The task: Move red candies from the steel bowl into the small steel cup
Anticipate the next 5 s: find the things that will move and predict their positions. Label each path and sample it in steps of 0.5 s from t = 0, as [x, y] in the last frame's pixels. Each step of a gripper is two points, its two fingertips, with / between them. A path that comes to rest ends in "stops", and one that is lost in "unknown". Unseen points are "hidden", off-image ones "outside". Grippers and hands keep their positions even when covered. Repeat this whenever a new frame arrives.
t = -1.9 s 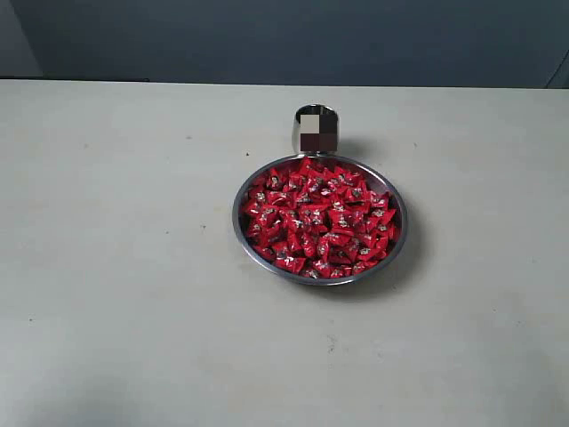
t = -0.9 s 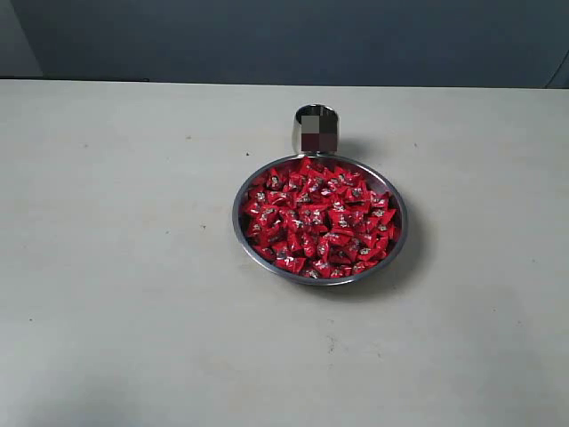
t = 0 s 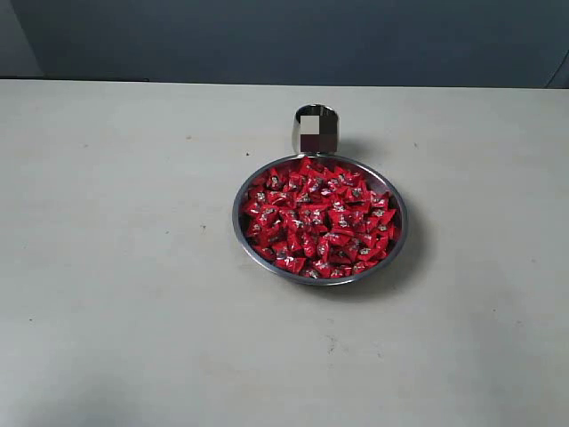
red wrapped candy: [339, 218] [339, 218] [339, 218] [338, 222] [330, 110] hidden hidden hidden hidden hidden hidden
red wrapped candy: [312, 214] [312, 214] [312, 214] [310, 213] [311, 214] [311, 214] [311, 214] [311, 214] [312, 216] [316, 180] [320, 122]
robot's right gripper: outside [466, 170]/[475, 170] [332, 206]/[363, 203] [324, 224]/[337, 222] [308, 98]/[322, 96] [301, 104]/[313, 102] [297, 99]/[326, 94] [300, 194]/[332, 186] [290, 217]/[320, 208] [299, 194]/[309, 191] [309, 83]/[319, 80]

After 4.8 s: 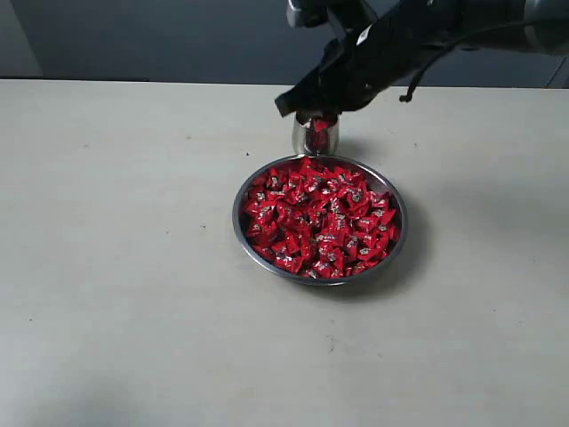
red wrapped candy: [329, 254] [329, 254] [329, 254] [329, 254] [329, 254] [329, 254] [329, 254] [329, 254] [329, 254] [328, 253] [322, 234]
robot's right gripper: [300, 112]/[310, 109] [306, 99]/[315, 97] [293, 98]/[322, 94] [345, 139]/[371, 135] [384, 153]/[414, 148] [384, 152]/[415, 149] [383, 150]/[415, 147] [348, 145]/[375, 144] [299, 237]/[323, 230] [308, 251]/[331, 241] [320, 248]/[321, 248]

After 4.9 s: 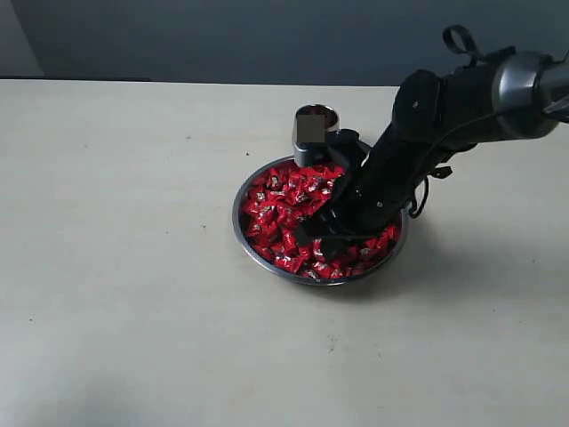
red wrapped candy: [323, 251] [321, 166] [316, 101] hidden hidden hidden hidden hidden hidden hidden hidden
red wrapped candy: [292, 222] [292, 222] [292, 222] [292, 222] [293, 223] [295, 224] [297, 226] [304, 164] [309, 114] hidden hidden
robot's right gripper: [320, 256]/[321, 255] [326, 165]/[327, 165] [316, 103]/[317, 102] [308, 101]/[322, 100] [304, 169]/[322, 166] [277, 220]/[294, 213] [291, 228]/[294, 226] [308, 97]/[309, 96] [295, 102]/[313, 100] [295, 95]/[317, 93] [323, 171]/[346, 167]

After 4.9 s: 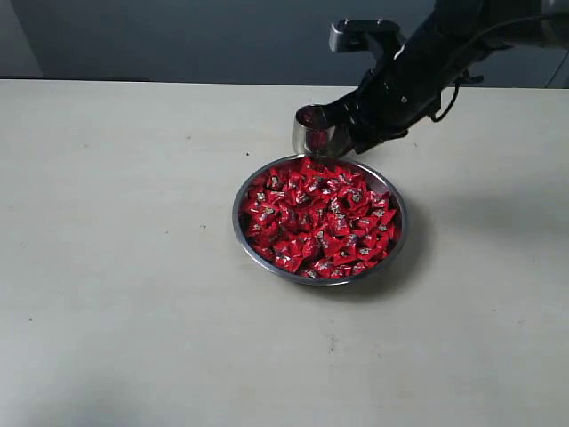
red wrapped candy: [331, 245] [333, 244] [336, 243] [334, 243] [331, 244] [327, 235] [324, 181] [319, 132] hidden hidden hidden
robot's right gripper: [323, 146]/[346, 143] [299, 220]/[322, 213] [301, 236]/[322, 229] [305, 237]/[326, 229] [307, 231]/[329, 223] [313, 246]/[325, 242] [312, 161]/[325, 156] [311, 97]/[323, 95] [295, 113]/[320, 110] [300, 108]/[322, 105] [323, 185]/[342, 182]

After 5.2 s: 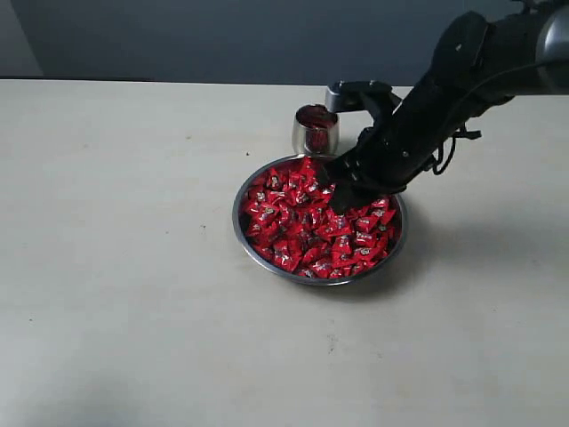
red wrapped candy: [339, 227] [338, 227] [333, 206] [324, 153] [315, 100] [316, 110] hidden hidden [324, 122] stops
red wrapped candy: [358, 210] hidden hidden hidden [344, 222] [344, 222] [344, 222] [344, 222] [343, 221] [339, 221] [331, 137]
robot's right gripper: [328, 210]/[348, 207] [320, 216]/[354, 210] [327, 222]/[339, 221] [330, 143]/[331, 143] [314, 77]/[314, 77] [298, 104]/[317, 101] [309, 106]/[319, 104] [339, 220]/[364, 214] [330, 224]/[356, 219] [327, 225]/[338, 223] [320, 130]/[333, 128]

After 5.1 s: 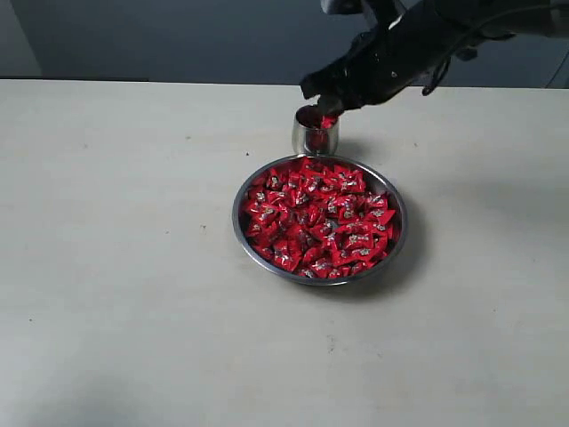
red wrapped candy: [330, 117] [311, 111] [313, 118] [314, 119] [314, 119] [314, 119] [314, 119] [314, 119] [314, 119] [314, 119] hidden
red wrapped candy: [333, 241] [333, 241] [333, 241] [333, 241] [333, 241] [333, 241] hidden [343, 229] [354, 119] [326, 103] [320, 119]
robot's right gripper: [316, 109]/[329, 107] [299, 106]/[311, 104] [292, 94]/[320, 88] [309, 129]/[339, 124] [306, 233]/[338, 224] [315, 226]/[347, 216] [313, 244]/[343, 236] [325, 231]/[336, 227] [338, 117]/[350, 114] [309, 111]/[320, 110] [299, 107]/[326, 103]

